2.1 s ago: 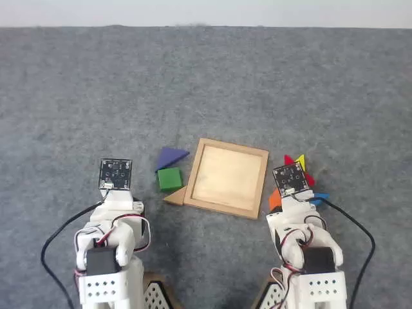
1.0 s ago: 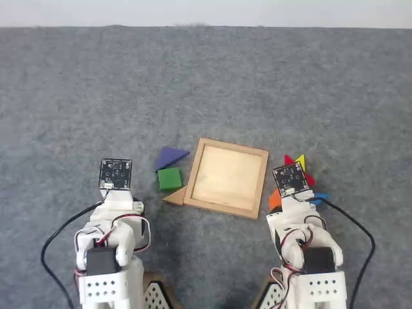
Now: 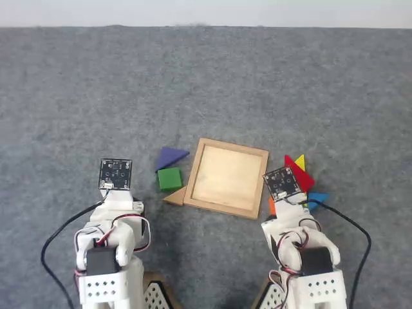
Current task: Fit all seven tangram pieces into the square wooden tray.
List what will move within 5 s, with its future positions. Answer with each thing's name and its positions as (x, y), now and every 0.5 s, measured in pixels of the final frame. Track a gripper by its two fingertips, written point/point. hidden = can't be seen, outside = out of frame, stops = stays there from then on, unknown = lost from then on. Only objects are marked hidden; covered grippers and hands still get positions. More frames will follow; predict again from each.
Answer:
large red triangle: (296, 181) (296, 181) (296, 181) (296, 181) (296, 181) (296, 181) (296, 181) (296, 181) (298, 180) (302, 178) (303, 177)
right gripper: (282, 214)/(287, 212) (291, 211)/(297, 209) (321, 204)/(327, 203) (316, 187)/(321, 186) (293, 168)/(300, 165) (290, 176)/(303, 173) (291, 176)/(312, 173) (290, 174)/(315, 171) (291, 172)/(316, 168) (285, 168)/(309, 164) (286, 171)/(310, 165)

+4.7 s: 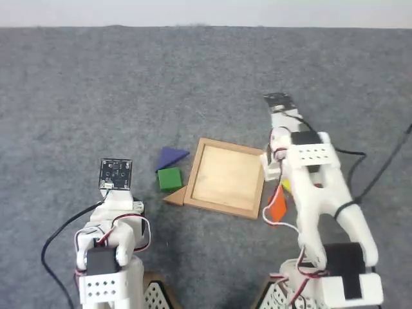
large red triangle: (304, 177) (303, 177) (303, 176) (304, 175) (304, 173) (304, 169) (295, 161) (254, 151) (251, 156) (243, 162) (234, 169)
large yellow triangle: (295, 180) (295, 180) (294, 179) (292, 179) (291, 179) (289, 178) (283, 177) stops
right gripper: (280, 167)/(305, 162) (290, 174)/(314, 167) (292, 172)/(314, 166) (294, 170)/(314, 165) (295, 167)/(314, 164) (296, 164)/(313, 161) (287, 158)/(303, 155) (246, 153)/(261, 146) (244, 156)/(259, 149) (238, 159)/(252, 151) (232, 162)/(245, 152)

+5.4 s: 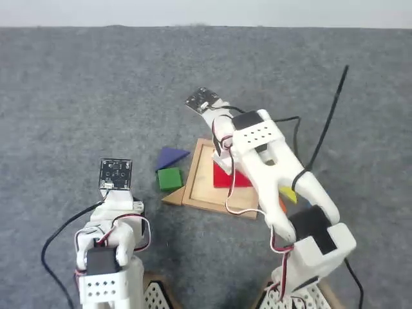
large red triangle: (228, 174) (228, 168) (228, 162) (227, 156) stops
large yellow triangle: (283, 177) (283, 177) (283, 177) (283, 177) (283, 177) (283, 177) (283, 176) (285, 174) (292, 172) stops
right gripper: (227, 164)/(239, 154) (230, 166)/(242, 156) (232, 168)/(245, 158) (233, 169)/(248, 158) (246, 164)/(261, 156) (269, 169)/(285, 164) (276, 164)/(293, 161) (274, 164)/(295, 161) (281, 165)/(302, 162) (287, 164)/(305, 162) (287, 164)/(302, 163)

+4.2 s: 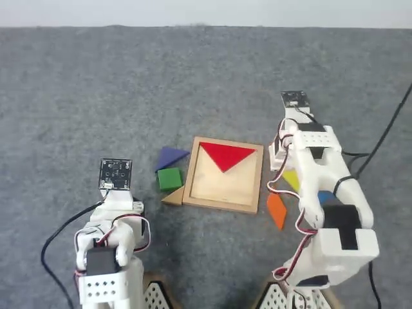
large yellow triangle: (296, 171) (295, 170) (294, 170) (292, 170) (269, 164) (229, 166) (207, 167) (204, 166) (208, 168) stops
right gripper: (286, 164)/(306, 162) (287, 164)/(303, 162) (287, 164)/(300, 163) (287, 164)/(297, 163) (265, 158)/(272, 156) (224, 159)/(232, 157) (204, 162)/(212, 162) (199, 163)/(209, 164) (194, 167)/(213, 165) (205, 155)/(221, 153) (230, 170)/(242, 166)

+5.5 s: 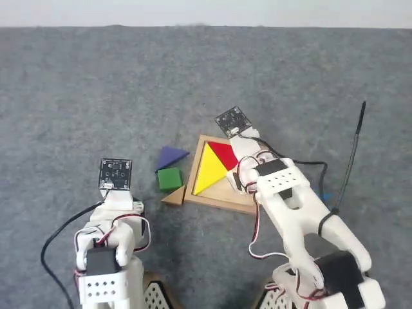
square wooden tray: (227, 174) (227, 174) (227, 174) (227, 174) (227, 174) (227, 174) (228, 174) (244, 173) (250, 172) (250, 175) (249, 177)
large red triangle: (232, 154) (232, 154) (232, 154) (232, 154) (232, 154) (232, 154) (232, 154) (243, 153) (248, 153) (250, 155) (251, 157)
large yellow triangle: (209, 169) (209, 169) (209, 169) (208, 168) (207, 167) (207, 167) (209, 168) (224, 171) (230, 171) stops
orange parallelogram: (276, 208) (276, 208) (276, 208) (276, 208) (276, 208) (276, 208) (276, 208) (290, 208) (294, 209) (295, 211) (296, 213)
right gripper: (250, 180)/(256, 176) (249, 182)/(255, 179) (239, 182)/(244, 178) (232, 180)/(237, 176) (241, 171)/(245, 167) (261, 182)/(267, 180) (266, 176)/(271, 174) (281, 169)/(286, 168) (295, 165)/(301, 164) (295, 185)/(301, 184) (294, 199)/(303, 197)

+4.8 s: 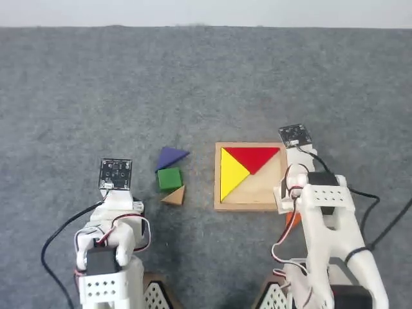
square wooden tray: (250, 176) (248, 177) (245, 177) (245, 177) (239, 171) stops
large red triangle: (252, 157) (250, 157) (248, 158) (248, 158) (239, 151) stops
large yellow triangle: (232, 174) (229, 173) (225, 173) (225, 173) (219, 167) stops
orange parallelogram: (295, 212) (296, 215) (296, 217) (294, 218) (291, 199) (281, 187) (270, 175) (260, 164) stops
right gripper: (294, 198)/(302, 196) (293, 201)/(304, 198) (291, 205)/(307, 201) (285, 213)/(304, 207) (284, 194)/(299, 191) (274, 183)/(289, 180) (264, 173)/(280, 169) (254, 162)/(270, 158) (261, 158)/(281, 154) (287, 177)/(307, 176) (307, 193)/(327, 195)

